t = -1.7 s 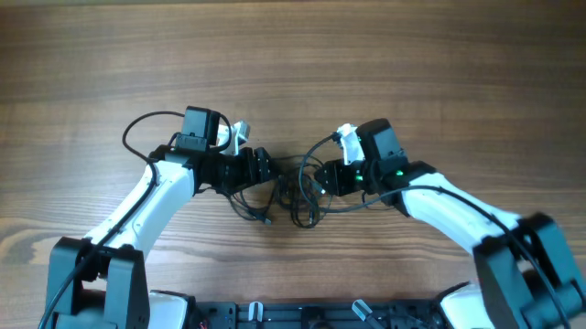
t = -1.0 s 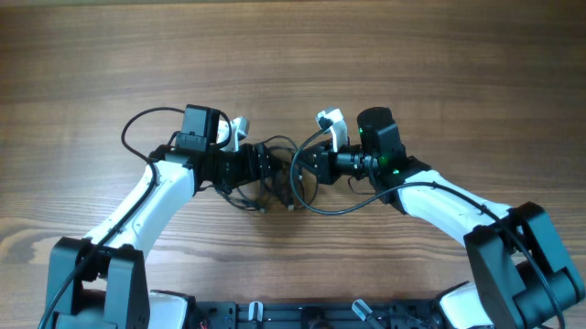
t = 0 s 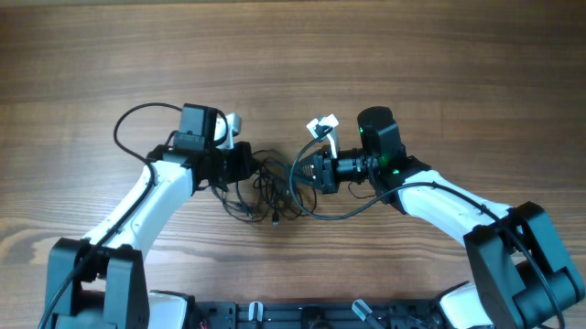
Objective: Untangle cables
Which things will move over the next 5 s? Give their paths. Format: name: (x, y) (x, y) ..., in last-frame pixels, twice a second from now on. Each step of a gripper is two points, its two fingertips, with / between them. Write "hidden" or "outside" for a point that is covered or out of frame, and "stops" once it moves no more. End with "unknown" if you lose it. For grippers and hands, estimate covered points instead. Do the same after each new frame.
thick black USB cable: (269, 188) (276, 186) (284, 184) (285, 178) (292, 176) (294, 172) (292, 167) (299, 159) (305, 154) stops
thin black cable: (254, 192) (260, 192) (267, 192) (268, 186) (276, 188) (278, 187) (277, 184) (285, 181) (291, 178) stops
thin black kinked cable: (284, 181) (290, 177) (295, 173) (296, 168) (302, 167) (302, 161) (299, 153) (307, 142) (314, 136) stops
robot's left gripper: (259, 165)/(259, 165) (247, 169)/(261, 164) (270, 182)/(279, 179) (265, 176)/(282, 172) (293, 170)/(304, 173) (273, 157)/(281, 156) (279, 153)/(282, 152) (277, 157)/(275, 154) (289, 166)/(297, 165) (259, 146)/(273, 143) (276, 153)/(285, 153)
robot's right gripper: (286, 173)/(286, 173) (291, 160)/(291, 159) (290, 159)/(290, 159) (290, 159)/(290, 159) (290, 160)/(290, 160) (291, 162)/(291, 162) (295, 146)/(295, 145) (318, 116)/(318, 116) (318, 114)/(318, 114) (318, 123)/(318, 123) (322, 125)/(322, 125)

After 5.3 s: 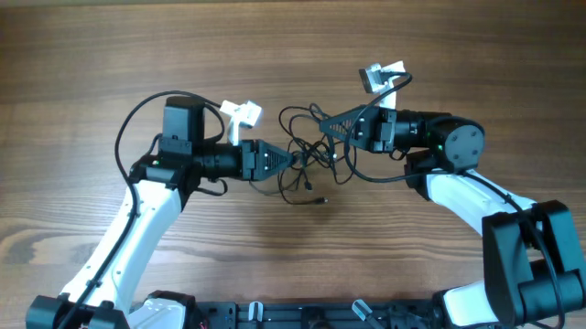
thick black USB cable: (309, 156) (304, 170) (311, 161) (314, 160) (312, 163) (310, 163) (307, 163) (301, 166) (297, 171) (297, 177) (297, 176)
thin black cable: (294, 174) (289, 186) (292, 181) (294, 179) (290, 178) (282, 177) (274, 175) (268, 177) (265, 180) (267, 186) (268, 186)
thin black kinked cable: (317, 141) (313, 159) (320, 143) (326, 144) (334, 148) (343, 146) (353, 144) (326, 142) (309, 143) (306, 149) (303, 147)
robot's left gripper: (285, 158)/(294, 159) (292, 162)/(301, 163) (291, 161)/(300, 162) (278, 164)/(291, 163) (287, 155)/(305, 156) (286, 155)/(301, 156) (256, 156)/(270, 153) (253, 157)/(265, 154) (263, 150)/(274, 148) (263, 156)/(272, 155) (262, 157)/(272, 155)
robot's right gripper: (321, 126)/(320, 126) (303, 151)/(303, 151) (316, 116)/(316, 116) (321, 110)/(322, 110) (290, 151)/(290, 151) (291, 135)/(291, 134) (398, 121)/(399, 121) (360, 142)/(382, 142) (292, 179)/(318, 166) (285, 170)/(296, 170) (291, 180)/(315, 180)

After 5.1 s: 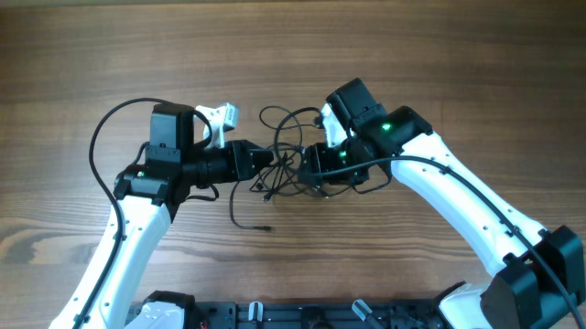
thick black USB cable: (297, 175) (299, 176) (301, 176) (300, 173) (299, 172) (298, 167) (297, 159) (299, 154) stops
thin black cable: (268, 186) (268, 186) (268, 186) (268, 185) (267, 184) (272, 178) (280, 170) (282, 163) (288, 167) (291, 170) (293, 172)
thin black kinked cable: (302, 147) (307, 149) (311, 150) (307, 147) (305, 147) (308, 140) (314, 127) (320, 119) (315, 126) stops
robot's left gripper: (261, 157)/(271, 155) (264, 162)/(273, 162) (274, 160)/(280, 161) (278, 149)/(283, 151) (279, 150)/(284, 153) (281, 146)/(285, 147) (251, 162)/(256, 161) (213, 161)/(230, 156) (225, 162)/(249, 156) (223, 189)/(253, 186) (266, 213)/(278, 186)
robot's right gripper: (302, 177)/(326, 178) (299, 141)/(325, 146) (279, 156)/(302, 161) (282, 171)/(303, 174) (281, 162)/(290, 164) (279, 160)/(282, 161) (305, 136)/(306, 136) (340, 99)/(340, 99) (321, 110)/(321, 110) stops

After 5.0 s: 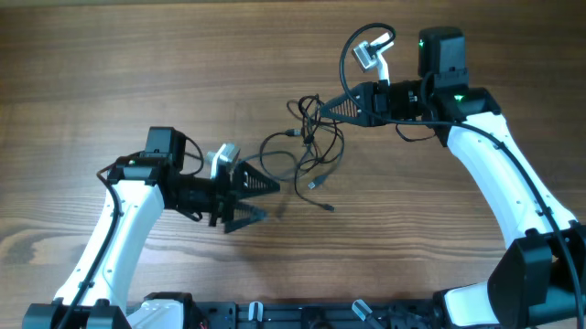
thin black cable: (293, 172) (292, 168) (299, 167) (301, 166) (295, 166) (290, 165) (284, 160) (280, 164) (284, 167) (285, 168) (281, 175)
thin black kinked cable: (316, 128) (316, 127) (324, 126) (326, 127) (322, 129) (315, 128) (304, 139) (300, 142) (308, 145) (308, 145) (318, 147)
robot's left gripper: (266, 213)/(278, 186) (269, 214)/(281, 183) (278, 229)/(304, 207) (287, 157)/(311, 152) (260, 121)/(277, 112) (279, 131)/(296, 124) (265, 133)/(265, 132) (254, 144)/(254, 144) (286, 151)/(286, 151) (291, 155)/(291, 155) (283, 161)/(283, 161)
robot's right gripper: (321, 111)/(321, 111) (321, 111)/(321, 111) (322, 112)/(322, 112) (322, 110)/(322, 110) (312, 114)/(312, 114) (305, 111)/(305, 111) (297, 107)/(297, 106) (319, 118)/(323, 121) (290, 153)/(301, 154) (301, 150)/(311, 153) (331, 158)/(332, 159)

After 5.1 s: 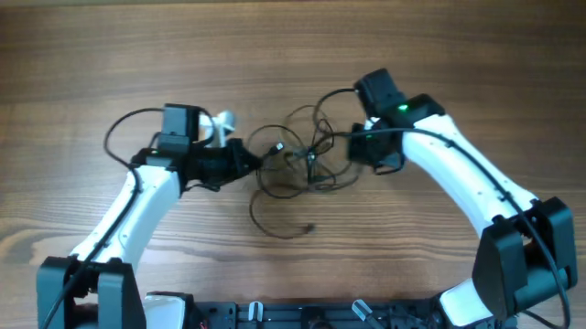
thick black USB cable: (301, 166) (341, 169) (381, 131) (436, 160) (413, 158) (396, 164) (378, 170) (361, 168) (322, 172) (266, 146) (253, 159)
thin black cable: (280, 177) (270, 137) (246, 127) (231, 168) (258, 163) (255, 165) (251, 166) (248, 165) (238, 167) (232, 164) (227, 166)
thin black kinked cable: (320, 147) (371, 125) (449, 96) (478, 125) (409, 110) (392, 101) (375, 92) (362, 84) (333, 93) (424, 111) (468, 138)
robot's left gripper: (262, 162)/(262, 162) (192, 126)/(192, 126) (120, 130)/(120, 130) (129, 129)/(129, 129) (240, 142)/(259, 133) (316, 157)/(332, 156) (323, 158)/(344, 159) (304, 119)/(328, 119) (250, 127)/(250, 127) (168, 148)/(168, 148) (156, 164)/(156, 164)
robot's right gripper: (362, 157)/(362, 157) (439, 120)/(439, 120) (576, 63)/(576, 63) (538, 30)/(538, 30) (403, 46)/(403, 45) (389, 27)/(390, 27) (394, 9)/(394, 9) (387, 30)/(387, 29) (387, 42)/(387, 42) (501, 83)/(501, 83) (561, 119)/(561, 119)

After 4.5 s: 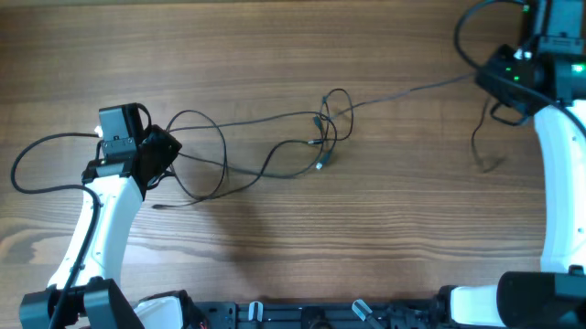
thick black USB cable: (266, 146) (253, 159) (238, 158) (257, 162) (264, 163) stops
thin black cable: (232, 164) (227, 166) (244, 168) (265, 173) (267, 174) stops
thin black kinked cable: (424, 111) (468, 138) (479, 147) (431, 109) (462, 137) (437, 150) (430, 149) (422, 147) (422, 149) (447, 166) (472, 182)
robot's left gripper: (168, 148)/(168, 148) (156, 164)/(156, 164) (145, 171)/(145, 171) (200, 162)/(200, 162) (206, 168)/(207, 168) stops
robot's right gripper: (501, 83)/(501, 83) (561, 119)/(561, 119) (582, 126)/(582, 127) (503, 84)/(503, 84) (504, 80)/(534, 105) (396, 113)/(425, 118) (371, 148)/(389, 146) (383, 162)/(385, 161) (370, 85)/(371, 85) (554, 123)/(554, 123) (506, 123)/(536, 163)

